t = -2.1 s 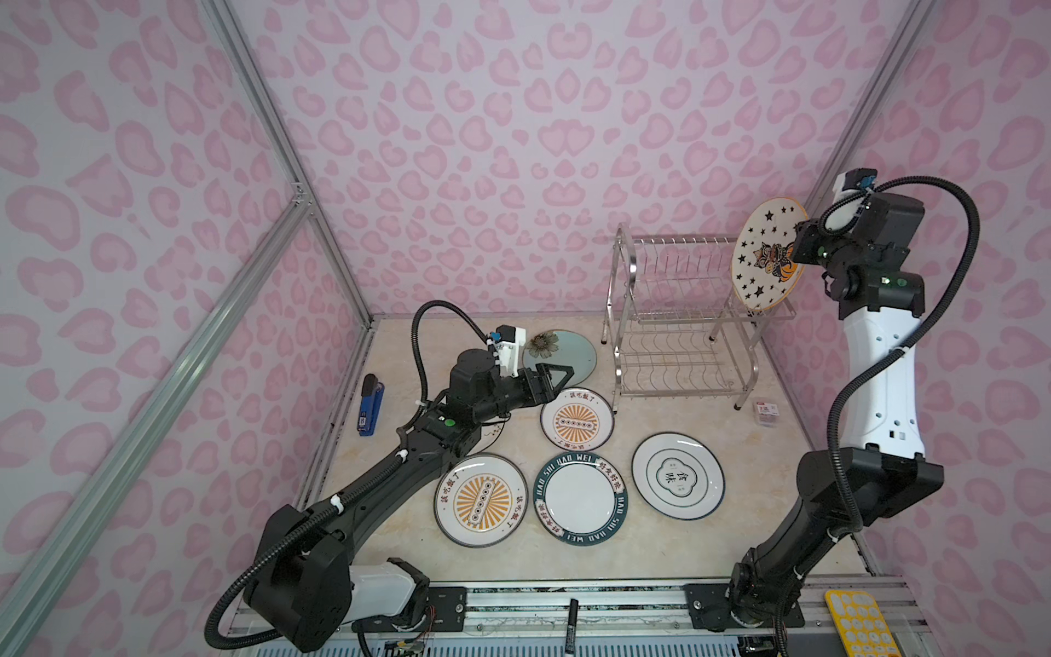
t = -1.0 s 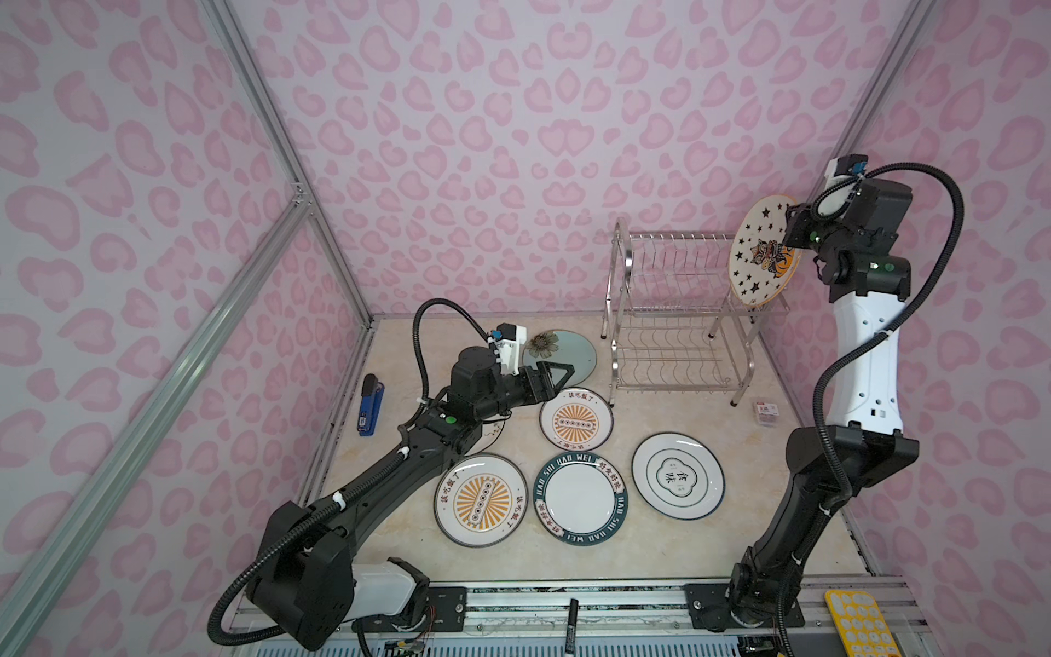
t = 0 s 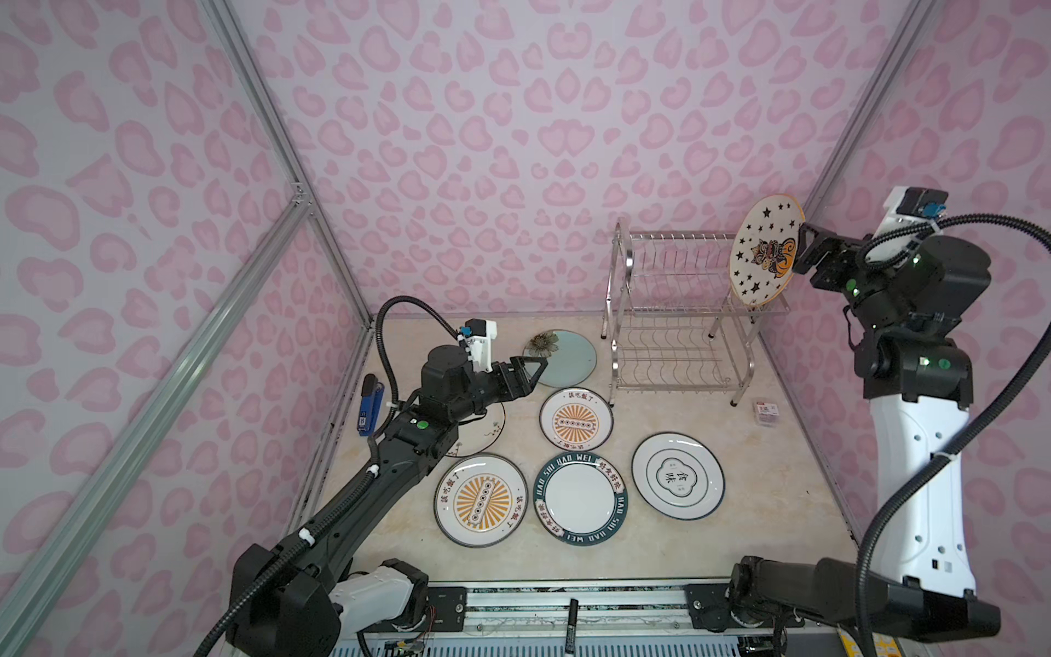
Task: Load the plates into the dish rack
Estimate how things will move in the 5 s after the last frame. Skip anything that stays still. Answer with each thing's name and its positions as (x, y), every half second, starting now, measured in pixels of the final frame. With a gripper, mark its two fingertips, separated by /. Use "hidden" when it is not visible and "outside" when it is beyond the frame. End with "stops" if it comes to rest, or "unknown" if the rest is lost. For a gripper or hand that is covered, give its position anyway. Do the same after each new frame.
robot's left gripper: (525, 367)/(548, 362) (472, 385)/(500, 378) (469, 440)/(497, 427) (471, 459)/(499, 445) (428, 457)/(450, 434) (428, 459)/(442, 437) (435, 450)/(444, 437) (438, 443)/(441, 438) (438, 440)/(439, 438) (438, 434)/(439, 432) (442, 427)/(443, 426)
robot's right gripper: (804, 224)/(862, 234) (687, 356)/(729, 357) (630, 428)/(664, 430) (610, 431)/(641, 435) (601, 428)/(631, 433) (600, 428)/(626, 432) (600, 430)/(623, 433) (599, 426)/(620, 428) (598, 425)/(618, 428) stops

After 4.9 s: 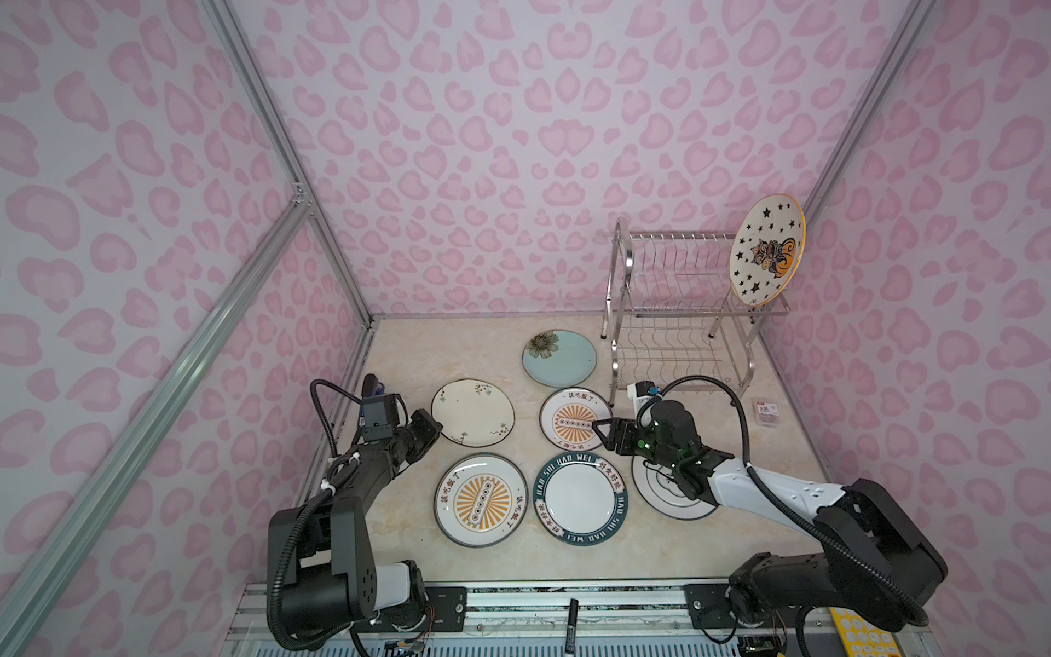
robot's left gripper: (440, 427)/(441, 426) (446, 426)/(448, 425) (449, 424)/(450, 423) (448, 422)/(449, 420) (448, 416)/(449, 415) (450, 416)/(451, 415) (450, 416)/(451, 414) (450, 420)/(451, 418) (446, 420)/(455, 407) (438, 422)/(450, 408) (453, 424)/(463, 414)
robot's right gripper: (593, 425)/(613, 426) (556, 429)/(575, 430) (529, 425)/(549, 429) (514, 420)/(535, 427) (510, 423)/(530, 432) (508, 411)/(521, 420) (510, 407)/(514, 411) (515, 402)/(516, 403) (521, 412)/(522, 413) stops

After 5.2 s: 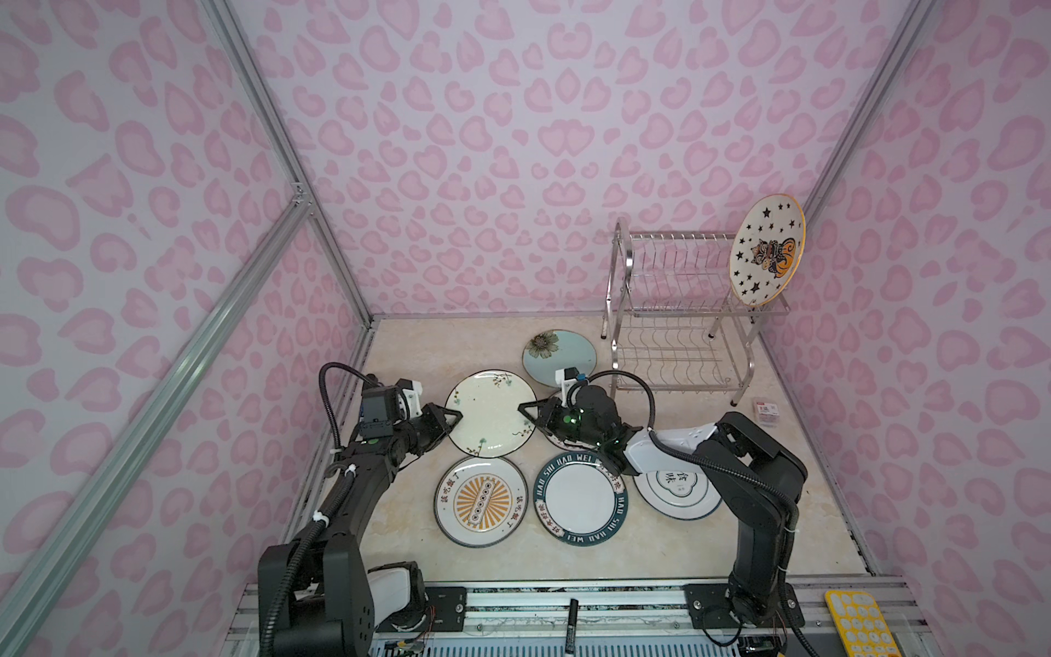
cream plate with floral sprigs: (491, 414) (495, 408) (500, 406) (505, 395) (511, 378) (535, 313) (624, 225) (714, 198) (738, 224) (741, 243) (741, 249)
robot's left gripper: (457, 421)/(462, 415) (461, 412)/(463, 409) (468, 408)/(469, 406) (468, 399)/(470, 398) (458, 404)/(470, 395) (440, 404)/(454, 394) (442, 408)/(457, 397) (445, 412)/(460, 401) stops
robot's right gripper: (519, 408)/(520, 409) (519, 402)/(524, 406) (519, 401)/(526, 407) (523, 396)/(525, 397) (531, 377)/(533, 378) (553, 310)/(555, 311) (656, 221)/(660, 222) (740, 193)/(746, 194) (752, 219)/(758, 219) (755, 234)/(761, 233) (753, 244)/(759, 243)

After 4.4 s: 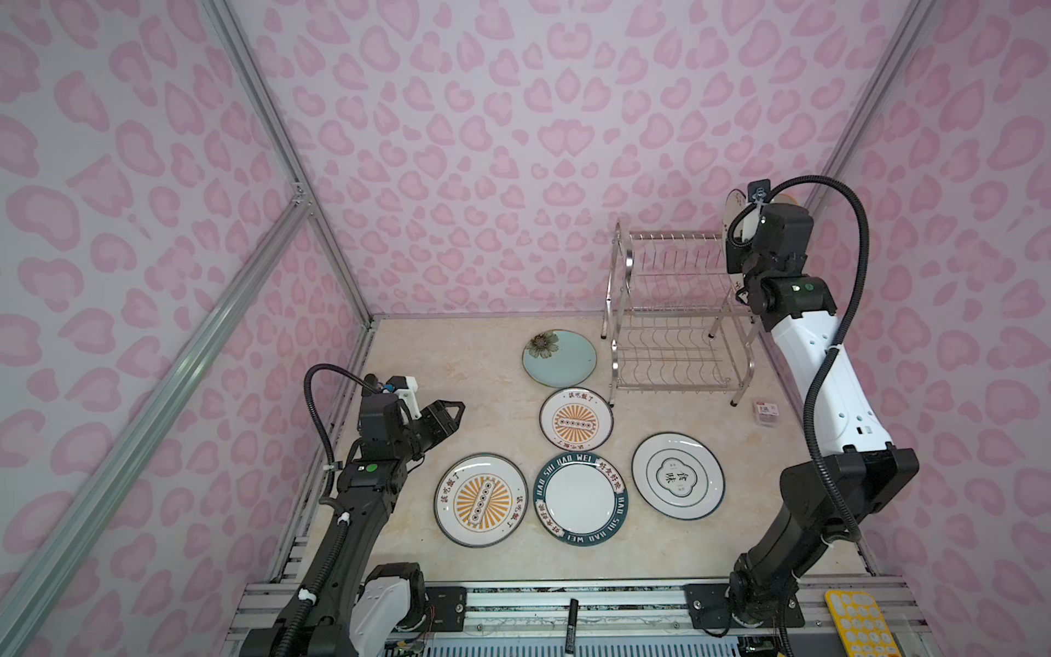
robot's left gripper: (448, 416)/(462, 405) (448, 416)/(463, 405) (448, 414)/(462, 403) (448, 413)/(462, 402) (448, 413)/(462, 402) (448, 415)/(462, 404) (448, 415)/(462, 404) (447, 416)/(462, 405) (444, 404)/(460, 393) (447, 393)/(464, 383) (452, 420)/(469, 410)
robot's right gripper: (753, 232)/(760, 231) (753, 242)/(760, 242) (754, 242)/(760, 241) (754, 246)/(760, 245) (757, 245)/(763, 245) (753, 244)/(772, 242) (755, 238)/(787, 237) (770, 222)/(828, 222) (752, 305)/(804, 315) (680, 401)/(720, 408) (635, 419)/(671, 424)

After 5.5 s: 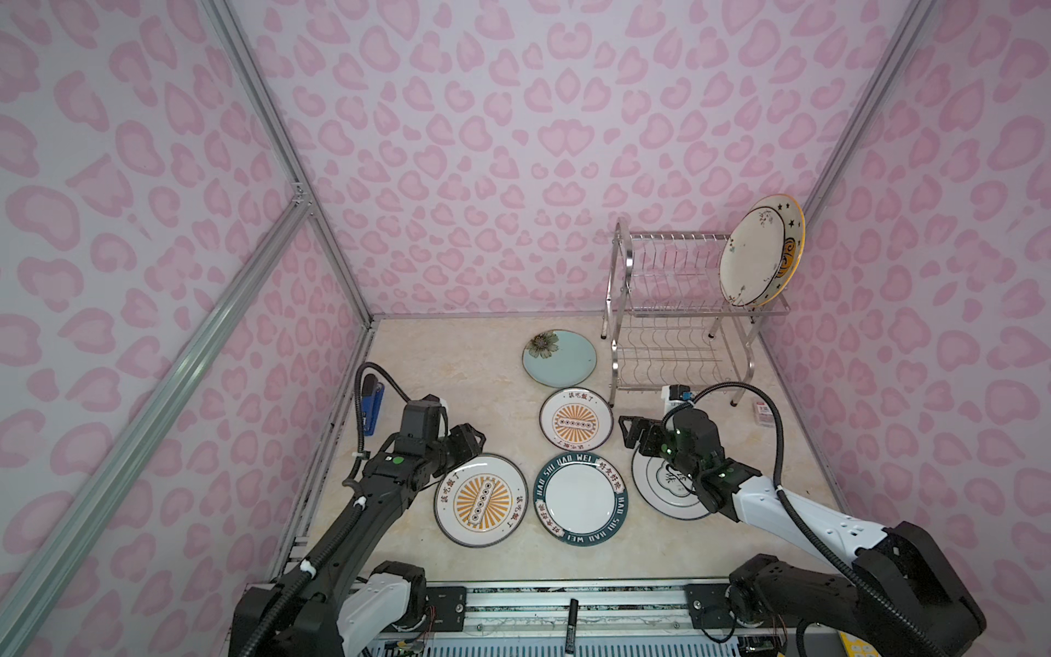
light teal plate with flower: (560, 358) (560, 358) (560, 358) (562, 357) (566, 354) (552, 362) (530, 373) (529, 374) (537, 399) (546, 403) (554, 406)
robot's left gripper: (465, 448)/(483, 437) (503, 413)/(519, 404) (521, 381)/(534, 369) (533, 374)/(544, 363) (542, 366)/(543, 365) (522, 372)/(523, 371) (502, 384)/(503, 383) (496, 385)/(497, 384) (501, 407)/(502, 406) (514, 411)/(515, 410) (519, 410)/(520, 410)
robot's right gripper: (621, 419)/(655, 424) (618, 418)/(651, 423) (628, 419)/(662, 423) (653, 421)/(687, 428) (660, 423)/(694, 431) (661, 425)/(695, 433) (636, 427)/(670, 431) (610, 414)/(640, 419) (585, 400)/(610, 405) (580, 405)/(595, 407) (583, 406)/(589, 408)

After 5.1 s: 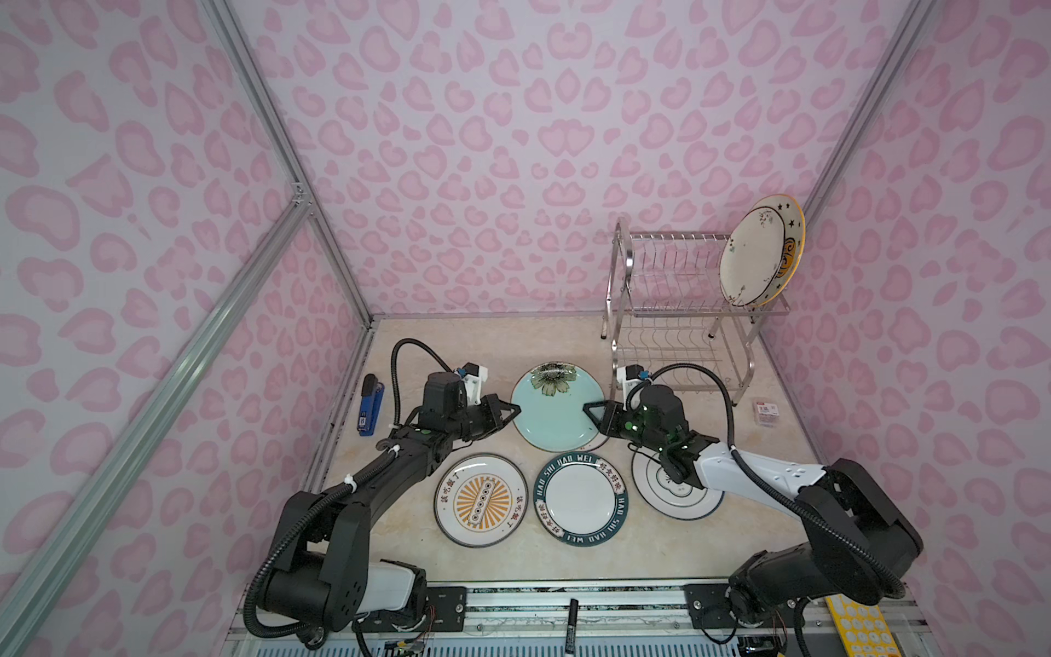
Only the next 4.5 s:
light teal plate with flower: (557, 407) (553, 405) (552, 412) (553, 411) (553, 411) (548, 406) (547, 402) (550, 409) (568, 400) (611, 371)
robot's left gripper: (520, 410)/(521, 410) (516, 414)/(524, 410) (517, 412)/(529, 406) (522, 408)/(525, 407) (522, 401)/(524, 400) (519, 389)/(520, 388) (518, 385)/(520, 384) (519, 397)/(528, 392) (519, 394)/(528, 390) (511, 394)/(521, 391)
robot's right gripper: (583, 407)/(589, 408) (584, 400)/(585, 401) (583, 404)/(585, 404) (583, 404)/(584, 404) (585, 405)/(586, 406) (573, 411)/(576, 413) (574, 406)/(575, 407) (578, 408)/(579, 409) (598, 401)/(599, 402) (648, 369)/(649, 369)

